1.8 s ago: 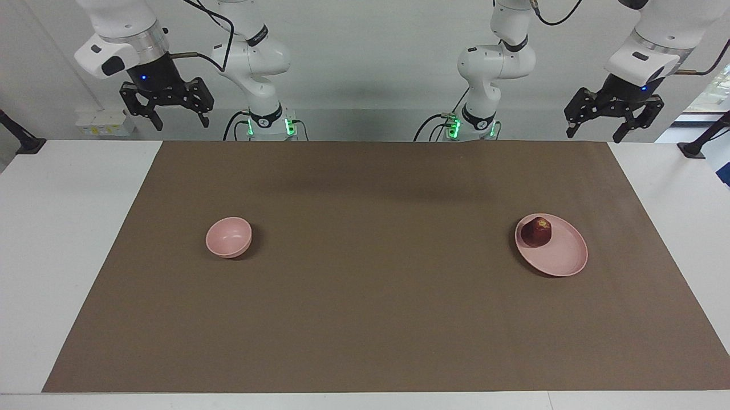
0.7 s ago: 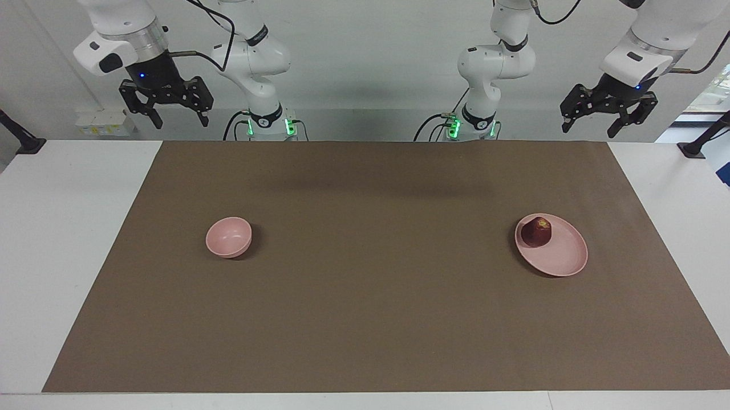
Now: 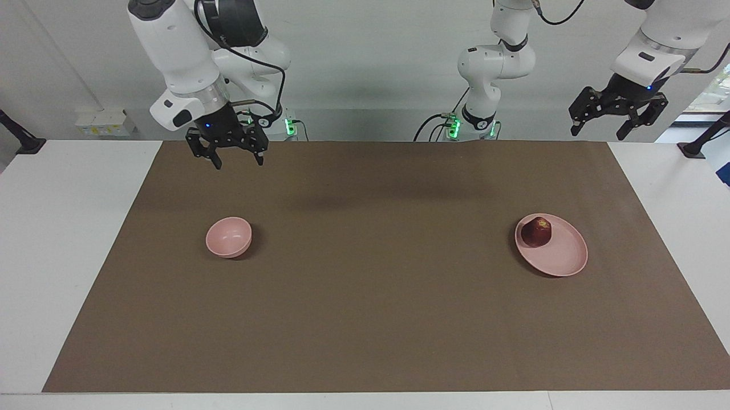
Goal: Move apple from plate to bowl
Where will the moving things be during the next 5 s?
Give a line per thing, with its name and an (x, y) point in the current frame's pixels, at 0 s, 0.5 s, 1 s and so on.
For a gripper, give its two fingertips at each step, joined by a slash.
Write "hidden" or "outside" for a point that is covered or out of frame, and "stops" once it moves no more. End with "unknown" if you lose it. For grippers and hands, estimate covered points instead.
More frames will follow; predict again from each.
dark red apple: (536, 231) (536, 231) (536, 231) (535, 232) (533, 233) (538, 226) (506, 219) (478, 222) (452, 217) (440, 209) (433, 204)
robot's left gripper: (574, 137)/(616, 140) (553, 181)/(592, 185) (537, 219)/(572, 222) (520, 230)/(551, 233) (525, 232)/(546, 235) (537, 230)/(560, 233) (498, 215)/(519, 219) (463, 217)/(482, 224) (443, 211)/(461, 219) (442, 204)/(459, 212) (424, 197)/(439, 207)
robot's right gripper: (230, 174)/(267, 170) (260, 197)/(294, 194) (302, 218)/(334, 220) (321, 221)/(350, 224) (330, 217)/(358, 220) (343, 213)/(369, 218) (375, 199)/(389, 212) (399, 187)/(411, 204) (401, 188)/(411, 207) (407, 194)/(415, 215) (420, 198)/(429, 219)

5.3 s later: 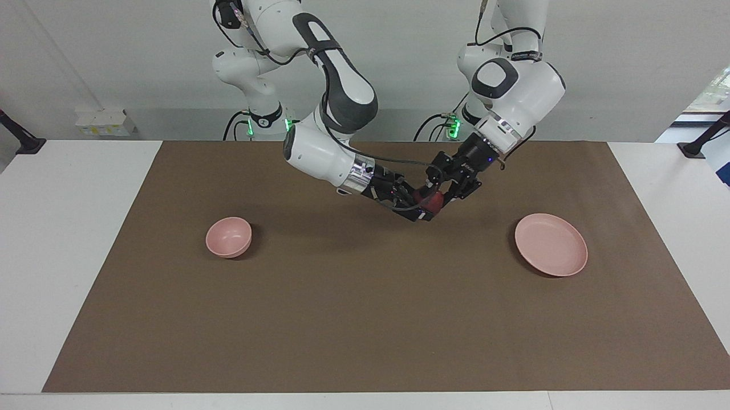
dark red apple: (429, 203) (429, 203) (427, 204) (411, 197) (376, 191) (299, 216) (258, 229) (228, 236) stops
robot's left gripper: (424, 197)/(439, 206) (424, 197)/(439, 206) (420, 189)/(442, 203) (433, 193)/(460, 207) (446, 195)/(479, 208) (475, 198)/(512, 205) (506, 184)/(546, 189) (537, 156)/(578, 158) (547, 144)/(588, 145) (554, 140)/(596, 144) (554, 140)/(597, 144)
robot's right gripper: (424, 197)/(433, 216) (425, 199)/(433, 216) (414, 198)/(422, 214) (386, 192)/(398, 205) (332, 199)/(351, 208) (244, 229)/(267, 231) (219, 235)/(243, 231) (220, 238)/(235, 236) (215, 237)/(234, 235) (189, 200)/(226, 202) (170, 144)/(210, 146)

